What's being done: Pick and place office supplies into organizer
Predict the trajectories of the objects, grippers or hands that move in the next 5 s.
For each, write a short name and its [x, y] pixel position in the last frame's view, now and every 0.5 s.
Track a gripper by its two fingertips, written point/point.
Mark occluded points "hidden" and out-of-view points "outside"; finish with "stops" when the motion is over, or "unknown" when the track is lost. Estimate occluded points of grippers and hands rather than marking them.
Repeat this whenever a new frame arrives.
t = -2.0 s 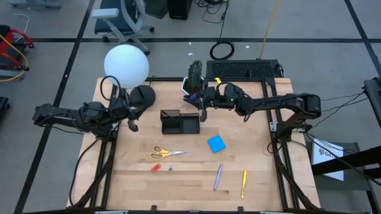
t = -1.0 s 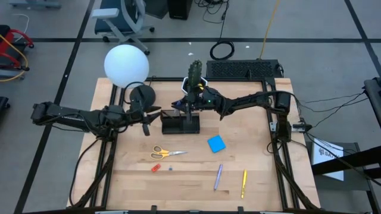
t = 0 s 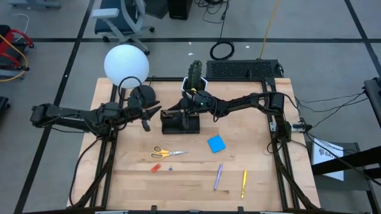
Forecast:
robot's left gripper: [160, 102]/[162, 106] [160, 102]/[162, 106] [160, 102]/[162, 107] [162, 106]/[163, 110] [162, 108]/[163, 112] stops
robot's right gripper: [168, 113]/[168, 109] [169, 112]/[169, 108] [175, 123]/[174, 119] [184, 138]/[182, 134] [201, 153]/[199, 149] [211, 164]/[208, 161] [219, 172]/[216, 169] [220, 181]/[216, 179] [220, 184]/[216, 182] [218, 183]/[217, 182] [213, 181]/[212, 181]

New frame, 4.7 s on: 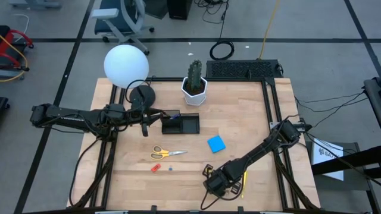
lavender pen: hidden [202, 167] [190, 161] [185, 142] [187, 131] [187, 132] [187, 134] [187, 136] stops
robot's left gripper: [162, 111]/[163, 115] [162, 111]/[163, 115] [163, 113]/[163, 118] [163, 117]/[163, 121] [164, 125]/[164, 131] [171, 130]/[171, 135] [173, 132]/[174, 137] [179, 134]/[180, 140] [181, 134]/[181, 139] [182, 134]/[182, 140] [187, 136]/[187, 141]
robot's right gripper: [217, 183]/[216, 182] [207, 177]/[207, 176] [184, 163]/[183, 162] [179, 139]/[179, 138] [187, 130]/[187, 129] [187, 130]/[187, 129] [187, 135]/[187, 134] stops

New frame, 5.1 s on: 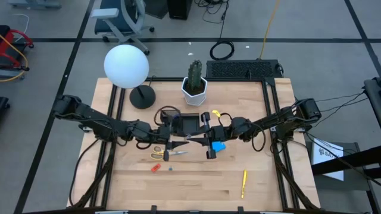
lavender pen: [187, 137] [188, 137] [183, 137] [179, 136] [186, 131] [191, 129] [193, 129] stops
robot's left gripper: [189, 137]/[189, 142] [194, 139]/[193, 143] [193, 142]/[193, 143] [186, 142]/[186, 144] [188, 135]/[188, 136] [195, 141]/[195, 142] [195, 141]/[195, 142] [195, 142]/[195, 143] [195, 141]/[195, 142] [195, 141]/[195, 143] [194, 137]/[193, 144]
robot's right gripper: [188, 138]/[187, 136] [187, 138]/[187, 137] [188, 139]/[187, 136] [192, 137]/[193, 132] [200, 134]/[200, 132] [200, 133]/[199, 134] [196, 139]/[195, 140] [192, 133]/[191, 136] [189, 129]/[188, 131] stops

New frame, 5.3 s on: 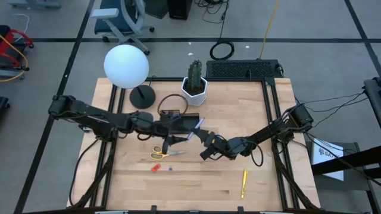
lavender pen: [195, 130] [191, 128] [185, 122] [181, 114] [177, 112] [173, 111] [173, 112] [173, 114] stops
robot's left gripper: [189, 130]/[188, 139] [175, 127]/[176, 138] [168, 126]/[170, 137] [160, 116]/[162, 126] [159, 116]/[161, 125] [159, 117]/[160, 126] [159, 117]/[160, 126] [159, 116]/[160, 126] [159, 116]/[160, 126] [159, 116]/[160, 126] [158, 119]/[159, 129]
robot's right gripper: [192, 129]/[191, 129] [190, 126]/[190, 125] [184, 118]/[184, 116] [181, 113]/[182, 111] [174, 112]/[174, 111] [171, 111]/[171, 110] [171, 112]/[171, 111] [171, 112]/[171, 110] [171, 113]/[171, 108] [170, 112]/[171, 107] [175, 114]/[175, 109]

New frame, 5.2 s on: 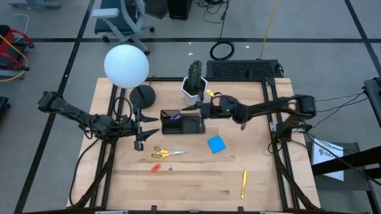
robot's right gripper: [182, 115]/[182, 110] [200, 121]/[199, 115] [205, 135]/[204, 130] [207, 142]/[206, 136] [220, 162]/[218, 157] [231, 176]/[228, 171] [240, 184]/[236, 181] [247, 191]/[242, 189] [246, 191]/[241, 190] [248, 190]/[243, 189] [246, 190]/[245, 189]

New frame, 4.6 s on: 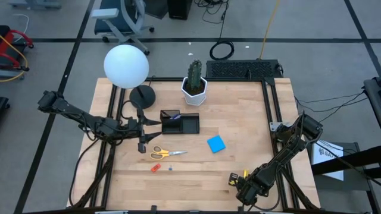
yellow pen: [244, 184] [245, 184] [241, 182] [234, 180] [215, 167] [195, 147] [182, 140] stops
robot's left gripper: [162, 123]/[163, 132] [162, 123]/[163, 132] [162, 123]/[163, 133] [162, 123]/[163, 133] [162, 123]/[162, 132] [162, 123]/[162, 132] [163, 126]/[163, 135] [164, 131]/[163, 141] [176, 132]/[175, 142] [185, 137]/[184, 147] [185, 137]/[185, 140]
robot's right gripper: [248, 190]/[243, 189] [246, 190]/[245, 190] [243, 191]/[243, 191] [235, 187]/[235, 187] [210, 173]/[209, 173] [190, 148]/[190, 147] [180, 133]/[180, 132] [180, 141]/[180, 140] stops

